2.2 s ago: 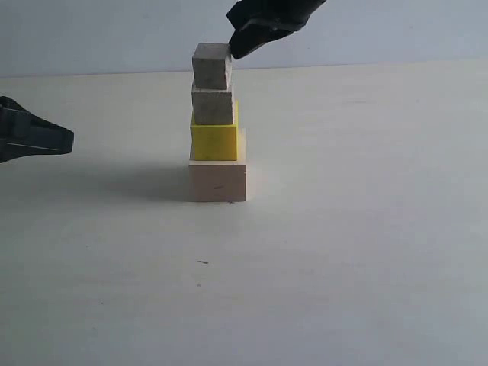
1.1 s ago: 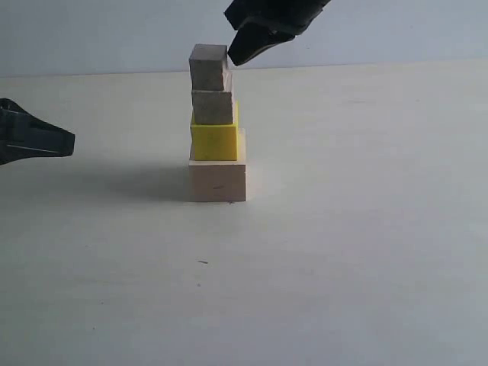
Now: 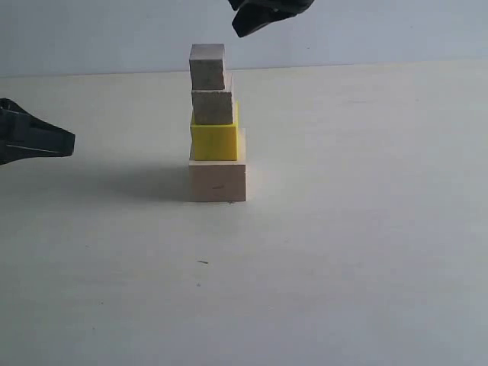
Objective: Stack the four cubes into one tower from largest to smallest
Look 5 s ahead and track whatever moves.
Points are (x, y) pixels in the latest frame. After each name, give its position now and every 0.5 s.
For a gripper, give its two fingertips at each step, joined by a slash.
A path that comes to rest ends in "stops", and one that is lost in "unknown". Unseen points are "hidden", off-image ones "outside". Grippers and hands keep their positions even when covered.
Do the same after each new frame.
robot's left gripper: (75, 145)/(75, 145) (78, 125)/(78, 125) (85, 112)/(85, 112) (83, 99)/(83, 99) (97, 132)/(97, 132) (96, 134)/(96, 134) (96, 134)/(96, 134) (69, 98)/(69, 98) outside outside outside
robot's right gripper: (238, 30)/(238, 30) (270, 8)/(270, 8) outside outside (338, 77)/(338, 77) stops

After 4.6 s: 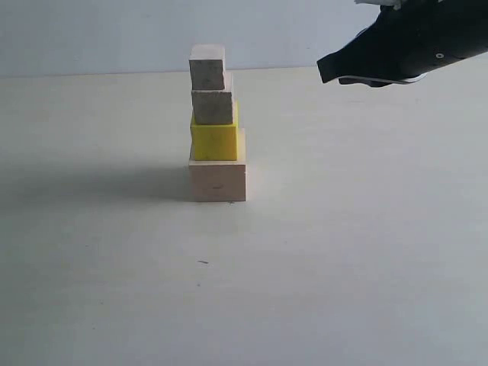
robot's right gripper: (338, 77)/(338, 77) (338, 77)/(338, 77) (338, 77)/(338, 77) (338, 77)/(338, 77) (338, 77)/(338, 77) (338, 77)/(338, 77) (338, 77)/(338, 77) (338, 77)/(338, 77) outside outside outside

